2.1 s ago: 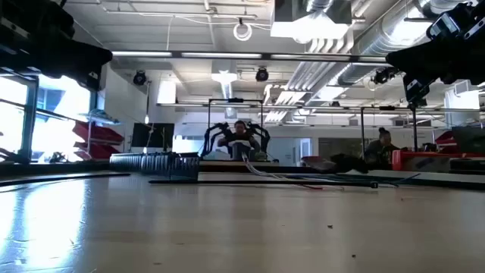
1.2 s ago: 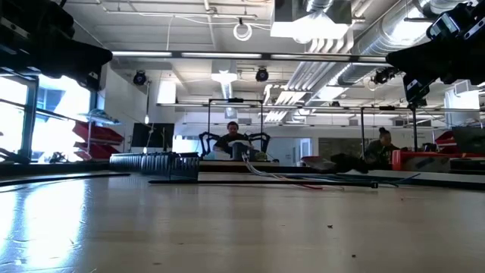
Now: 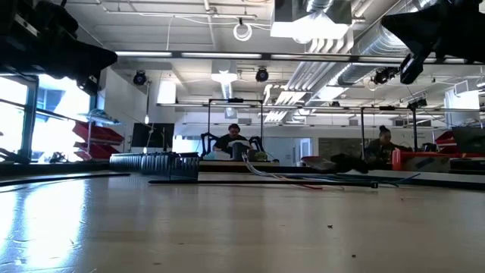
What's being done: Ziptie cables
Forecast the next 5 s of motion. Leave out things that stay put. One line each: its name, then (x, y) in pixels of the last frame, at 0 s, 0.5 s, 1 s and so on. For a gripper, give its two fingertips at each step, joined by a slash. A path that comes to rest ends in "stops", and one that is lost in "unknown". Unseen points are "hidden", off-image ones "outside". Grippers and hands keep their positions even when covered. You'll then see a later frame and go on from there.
multicolored cable bundle: (314, 178) (314, 178) (314, 178) (314, 178) (314, 178) (315, 178) (319, 167) (333, 115) (347, 63) (205, 33) (151, 121)
black zip tie: (263, 183) (263, 183) (263, 183) (263, 183) (263, 183) (262, 182) (258, 182) (238, 181) (218, 180) (211, 180) (211, 180)
robot's left gripper: (116, 57)/(116, 57) (120, 60)/(120, 60) (126, 67)/(126, 67) (129, 88)/(129, 88) (132, 76)/(132, 76) (132, 73)/(132, 73) (132, 74)/(132, 74) (135, 73)/(135, 73) (141, 43)/(141, 43) outside outside
robot's right gripper: (380, 21)/(380, 21) (290, 88)/(291, 91) (225, 109)/(231, 113) (228, 114)/(239, 116) (240, 136)/(251, 135) (237, 162)/(246, 163) (236, 123)/(237, 123) outside outside outside outside

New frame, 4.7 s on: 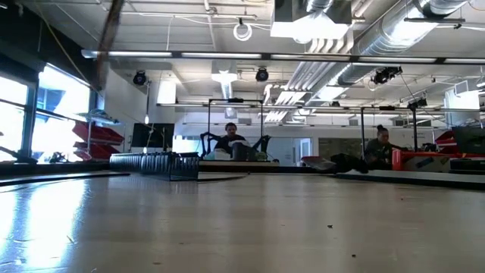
multicolored cable bundle: (111, 30) (178, 182) (194, 186) (212, 186) (216, 186) (216, 186) (216, 186) (224, 187) stops
black zip tie: (61, 178) (61, 178) (59, 179) (59, 179) (59, 179) (59, 179) (59, 179) (74, 180) (85, 180) (87, 179) (110, 159)
robot's left gripper: outside outside outside (160, 31)/(163, 25) (184, 99)/(187, 96) (82, 139)/(84, 141) (69, 181)/(73, 184) (79, 164)/(79, 164) (136, 58)/(136, 58) (112, 132)/(116, 129) (122, 170)/(129, 170)
robot's right gripper: outside (239, 62)/(239, 62) (324, 145)/(324, 145) (364, 182)/(359, 182) (351, 61)/(340, 77) (343, 73)/(332, 89) (339, 80)/(329, 96) (340, 72)/(328, 91) (342, 14)/(319, 43) outside/(306, 23) (328, 3)/(307, 32)

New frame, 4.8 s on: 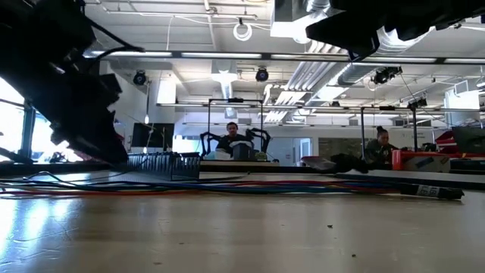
black zip tie: (87, 179) (144, 128) (201, 77) (258, 27) (205, 77) (333, 206) (330, 209) (328, 208) (326, 205) (277, 185) (277, 185)
robot's left gripper: (120, 161)/(128, 159) (127, 176)/(131, 176) (177, 94)/(177, 94) outside outside outside (213, 98)/(212, 97) (194, 169)/(186, 172) (192, 190)/(189, 191) (163, 117)/(163, 117) (177, 156)/(177, 157)
robot's right gripper: (327, 1)/(306, 31) (328, 3)/(307, 33) (328, 3)/(307, 35) (305, 68)/(295, 76) (349, 95)/(338, 97) (326, 136)/(313, 136) (349, 92)/(327, 98) (351, 90)/(330, 99) (351, 90)/(330, 99) (371, 65)/(345, 77) (362, 99)/(341, 105)

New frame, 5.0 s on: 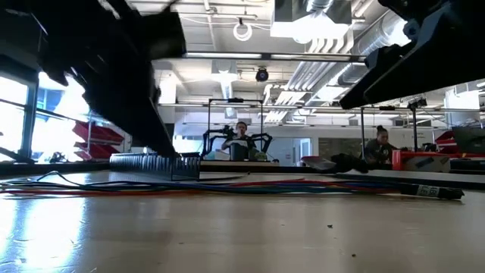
multicolored cable bundle: (227, 187) (227, 187) (227, 187) (227, 187) (227, 187) (229, 187) (229, 187) (229, 187) (229, 187) (218, 185) (196, 180)
black zip tie: (277, 185) (277, 185) (277, 185) (277, 185) (277, 185) (277, 185) (276, 167) (275, 144) (274, 121) (273, 70) (242, 59)
robot's left gripper: (177, 156)/(177, 157) (188, 194)/(190, 195) (183, 169)/(183, 169) (157, 153)/(156, 153) (158, 173)/(157, 174) (163, 185)/(163, 185) (161, 194)/(161, 194) (171, 141)/(171, 141) (169, 91)/(169, 91) (173, 22)/(173, 22) outside
robot's right gripper: (362, 99)/(341, 105) (364, 98)/(342, 106) (366, 103)/(345, 111) (366, 103)/(345, 111) (365, 103)/(344, 110) (365, 102)/(344, 110) (364, 102)/(344, 109) (360, 106)/(341, 114) (352, 174)/(342, 167) (353, 196)/(353, 195) (317, 176)/(317, 176)

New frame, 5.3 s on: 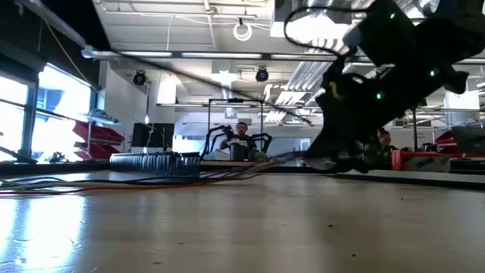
multicolored cable bundle: (189, 178) (193, 171) (196, 164) (200, 162) (210, 179) (212, 183) stops
black zip tie: (212, 83) (162, 130) (112, 176) (113, 190) (125, 190) (127, 190) (127, 190) (127, 190) (141, 192) (155, 193) (173, 194)
robot's left gripper: (111, 49)/(111, 49) (107, 138)/(107, 138) (15, 147)/(15, 147) (39, 203)/(39, 204) (94, 114)/(95, 113) (69, 89)/(66, 87) (34, 116)/(30, 108) (39, 118)/(34, 110) (41, 115)/(33, 108) (1, 93)/outside outside
robot's right gripper: (305, 155)/(305, 155) (304, 128)/(304, 128) (310, 119)/(310, 119) (315, 119)/(315, 119) (326, 135)/(327, 137) (290, 86)/(278, 91) (140, 143)/(125, 129) (87, 216)/(73, 202) (61, 223)/(61, 223) (53, 227)/(53, 227) (139, 204)/(139, 204)

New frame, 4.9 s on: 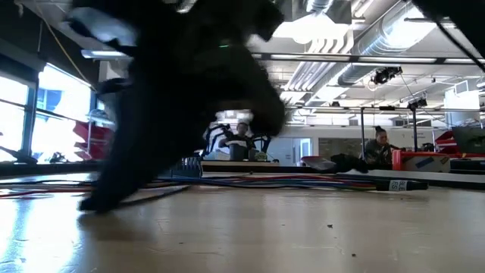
black zip tie: (167, 194) (199, 192) (214, 190) (214, 190) (205, 191) (195, 192) (193, 173) (206, 136) (206, 127) (205, 140) (171, 171)
robot's left gripper: outside (79, 109)/(66, 104) (118, 151)/(111, 158) (115, 144)/(108, 149) (115, 146)/(109, 149) (115, 146)/(109, 149) (93, 160)/(77, 164) (170, 122)/(176, 129) (217, 115)/(229, 121) (223, 141)/(223, 141) (145, 184)/(145, 184)
robot's right gripper: (110, 220)/(110, 220) (133, 107)/(133, 107) (180, 31)/(180, 31) (263, 147)/(238, 136) (240, 212)/(211, 199) (203, 237)/(202, 236) (165, 192)/(165, 192) (200, 82)/(200, 82) (200, 73)/(200, 73) (203, 88)/(203, 88) (211, 104)/(205, 105)

